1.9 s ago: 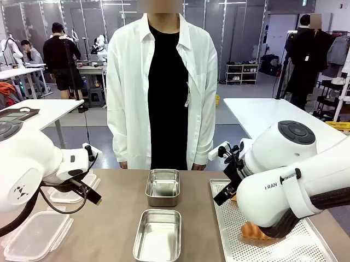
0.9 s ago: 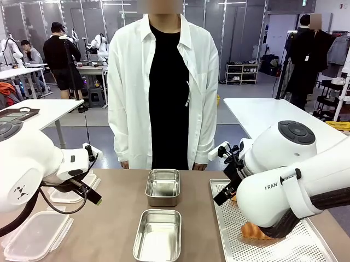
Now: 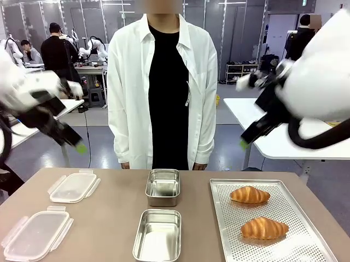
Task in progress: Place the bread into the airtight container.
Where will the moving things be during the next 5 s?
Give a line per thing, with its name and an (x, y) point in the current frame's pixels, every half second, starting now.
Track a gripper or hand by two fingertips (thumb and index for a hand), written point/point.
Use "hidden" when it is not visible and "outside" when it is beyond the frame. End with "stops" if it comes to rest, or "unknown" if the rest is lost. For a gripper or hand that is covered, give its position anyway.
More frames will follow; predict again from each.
robot's left gripper: (82, 149)/(65, 141) outside outside outside stops
robot's right gripper: (266, 132)/(247, 143) outside/(335, 104) outside outside outside (333, 109)/(341, 135) (293, 157)/(309, 184) (287, 185)/(300, 211) (275, 197)/(284, 221) stops

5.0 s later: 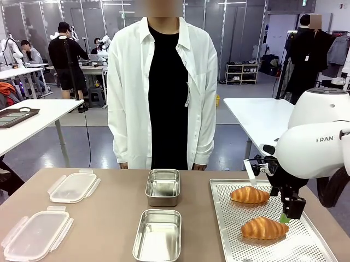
golden croissant: (264, 228) (264, 228) (264, 228) (264, 228) (264, 228) (265, 224) (262, 210) (232, 205) (188, 212) (161, 215) (161, 215)
robot's right gripper: (274, 197)/(283, 221) (270, 204)/(278, 227) (265, 215)/(272, 238) (263, 217)/(269, 239) (263, 223)/(267, 239) (263, 223)/(266, 234) (266, 207)/(268, 216) (234, 205)/(235, 214) (189, 213)/(187, 222) (166, 214)/(163, 224) (166, 214)/(162, 224)

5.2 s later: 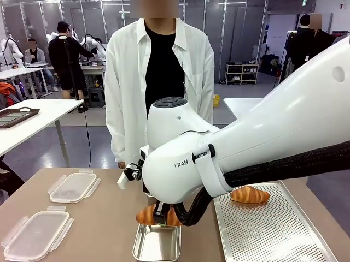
golden croissant: (161, 216) (159, 221) (158, 226) (158, 233) (159, 237) (160, 238) stops
hand on the left: (126, 173)/(124, 181) (127, 173)/(125, 181) (127, 173)/(124, 181) (126, 173)/(124, 181) (126, 173)/(124, 181) (126, 173)/(124, 181) (127, 174)/(125, 181) (128, 173)/(125, 181) (128, 172)/(126, 180) (126, 165)/(123, 172) (111, 171)/(106, 177)
robot's right gripper: (166, 215)/(162, 224) (165, 222)/(157, 229) (163, 224)/(152, 225) (168, 235)/(147, 234) (171, 235)/(146, 235) (173, 233)/(145, 232) (173, 233)/(145, 232) (173, 233)/(145, 232) (175, 222)/(146, 223) (205, 174)/(175, 177) (263, 152)/(242, 158)

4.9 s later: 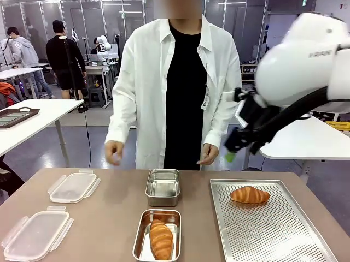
clear plastic snap lid: (37, 235) (37, 235) (89, 214) (127, 225) (158, 233) stops
hand on the left: (120, 158)/(117, 165) (74, 222)/(60, 227) (85, 186)/(73, 194) (115, 206)/(106, 217) (140, 220)/(132, 234) (141, 215)/(133, 228) (142, 209)/(135, 222) (143, 195)/(138, 206) (145, 160)/(143, 163) (131, 170)/(129, 176) (151, 169)/(148, 175)
hand on the right: (204, 157)/(198, 163) (187, 177)/(181, 186) (183, 189)/(178, 202) (180, 209)/(183, 223) (176, 222)/(185, 238) (167, 212)/(175, 231) (159, 202)/(164, 224) (167, 184)/(169, 205) (226, 149)/(223, 152) (214, 155)/(213, 159) (220, 166)/(220, 171)
robot's right gripper: (253, 154)/(230, 159) (267, 163)/(248, 168) (302, 159)/(284, 154) outside outside outside outside outside outside outside outside

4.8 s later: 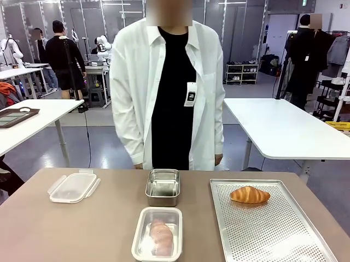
golden croissant: (250, 195) (250, 195) (250, 195) (250, 195) (250, 195) (250, 195) (250, 195) (250, 195) (249, 194) (249, 193) (248, 177)
hand on the left: (143, 171)/(141, 178) (162, 166)/(159, 171) (149, 167)/(146, 173) (136, 168)/(133, 174) (131, 169)/(128, 175) (133, 169)/(130, 176) (139, 169)/(136, 176) (142, 169)/(138, 175) (141, 168)/(137, 174) stops
hand on the right: (215, 163)/(215, 166) (227, 171)/(227, 178) (213, 172)/(214, 179) (200, 174)/(201, 180) (195, 174)/(197, 180) (197, 174)/(199, 180) (203, 172)/(205, 179) (206, 172)/(207, 179) (205, 172)/(206, 179) stops
robot's right gripper: outside (339, 174)/(326, 181) (281, 180)/(278, 201) (268, 187)/(271, 210) (264, 183)/(265, 205) (248, 176)/(252, 195) (251, 176)/(256, 194) (250, 182)/(254, 199) (247, 187)/(249, 201) (246, 194)/(247, 200) (244, 177)/(245, 182)

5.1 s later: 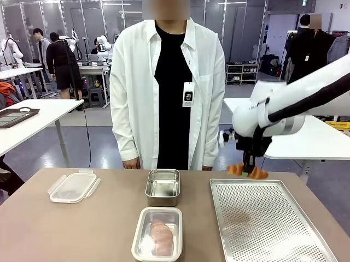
golden croissant: (247, 171) (222, 152) (176, 163) (169, 166) (163, 169) (167, 173) (167, 174) (165, 179) (164, 182) (164, 186) (164, 188)
robot's right gripper: (244, 171)/(244, 175) (217, 154)/(216, 157) (175, 164)/(173, 167) (162, 172)/(160, 175) (160, 170)/(158, 173) (168, 173)/(164, 175) (169, 174)/(164, 175) (169, 178)/(160, 178) (172, 182)/(157, 182) stops

